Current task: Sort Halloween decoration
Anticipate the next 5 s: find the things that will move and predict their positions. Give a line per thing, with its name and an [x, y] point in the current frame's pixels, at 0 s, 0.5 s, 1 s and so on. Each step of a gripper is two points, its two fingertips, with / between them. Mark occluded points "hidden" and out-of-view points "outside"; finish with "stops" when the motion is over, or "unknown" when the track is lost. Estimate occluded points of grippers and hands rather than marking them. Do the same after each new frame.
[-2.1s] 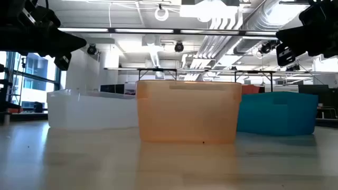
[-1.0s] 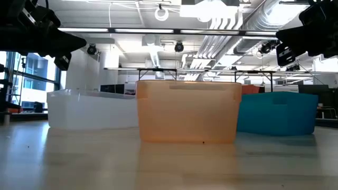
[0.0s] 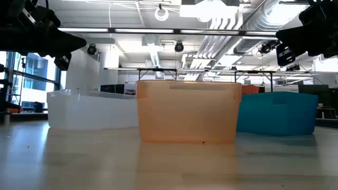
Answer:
robot's right gripper: [277, 36]/[277, 36] [277, 36]/[277, 36] [277, 36]/[277, 36] [277, 36]/[277, 36] outside [229, 45]/[229, 45] [241, 103]/[248, 104] [248, 119]/[256, 119] [248, 122]/[256, 122] [243, 120]/[251, 121] [242, 120]/[250, 121]

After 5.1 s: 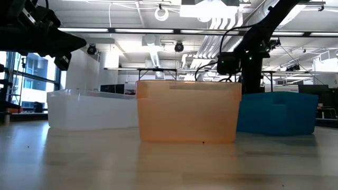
robot's left gripper: [86, 44]/[86, 44] [86, 44]/[86, 44] [86, 44]/[86, 44] [86, 44]/[86, 44] [86, 44]/[86, 44] [86, 44]/[86, 44] [86, 44]/[86, 44] [86, 44]/[86, 44] [86, 44]/[86, 44] [87, 17]/[87, 17] [93, 4]/[93, 3]
robot's right gripper: [243, 122]/[251, 122] [247, 123]/[248, 123] [215, 55]/[216, 55] [203, 12]/[203, 12] [187, 22]/[187, 22] [183, 101]/[183, 101] [186, 107]/[185, 108] [173, 43]/[170, 51] [198, 30]/[201, 36] [201, 19]/[204, 28] [191, 15]/[197, 25]

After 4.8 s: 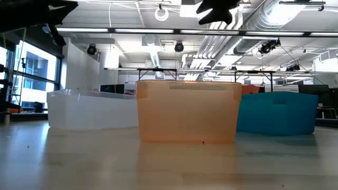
robot's left gripper: [79, 4]/[79, 4] [107, 15]/[109, 9] [107, 18]/[110, 10] [107, 19]/[110, 11] [107, 17]/[110, 9] [107, 18]/[110, 10] [107, 18]/[110, 10] [107, 18]/[110, 9] [108, 14]/[110, 5] [107, 12]/[109, 1] [108, 16]/[110, 6]
robot's right gripper: [196, 14]/[199, 23] [180, 43]/[188, 49] [163, 91]/[173, 95] [156, 100]/[167, 103] [173, 98]/[180, 97] [185, 85]/[191, 88] [180, 98]/[183, 98] [171, 109]/[171, 109] [177, 116]/[177, 116] [182, 110]/[182, 110] [182, 105]/[182, 105]

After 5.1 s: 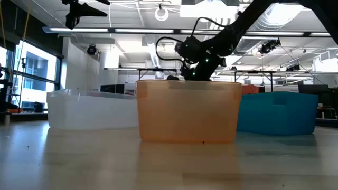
robot's right gripper: [180, 106]/[180, 106] [173, 112]/[173, 112] [174, 121]/[174, 121] [159, 100]/[159, 100] [155, 113]/[164, 116] [155, 114]/[162, 116] [157, 118]/[163, 119] [161, 118]/[162, 119] [161, 104]/[161, 104] [166, 77]/[166, 77] [190, 37]/[190, 37]

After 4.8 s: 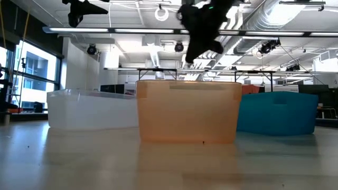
robot's left gripper: [108, 13]/[109, 3] [109, 13]/[109, 3] [109, 12]/[109, 4] [109, 12]/[109, 4] [109, 12]/[109, 4] [109, 12]/[109, 4] [112, 12]/[113, 3] [79, 90]/[83, 90] [68, 111]/[68, 112] [80, 110]/[78, 111] [77, 115]/[75, 115]
robot's right gripper: [189, 60]/[189, 60] [192, 7]/[192, 7] [182, 40]/[182, 40] [187, 105]/[187, 105] [188, 119]/[188, 119] [184, 77]/[175, 86] [224, 54]/[224, 62] [210, 51]/[218, 62] [207, 64]/[216, 74] [191, 64]/[202, 75] [189, 65]/[199, 76]

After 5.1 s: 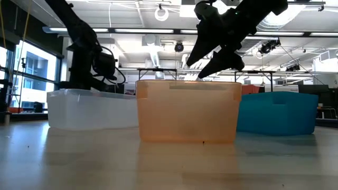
robot's left gripper: [76, 115]/[73, 115] [76, 116]/[73, 116] [74, 121]/[72, 121] [83, 96]/[83, 96] [98, 52]/[98, 52] outside outside outside [174, 60]/[174, 60] [165, 121]/[165, 121] [165, 122]/[165, 122]
robot's right gripper: [189, 65]/[199, 76] [189, 65]/[199, 76] [188, 66]/[199, 76] [188, 66]/[200, 75] [178, 34]/[186, 45] outside outside outside outside outside/[218, 1] outside/[218, 1]

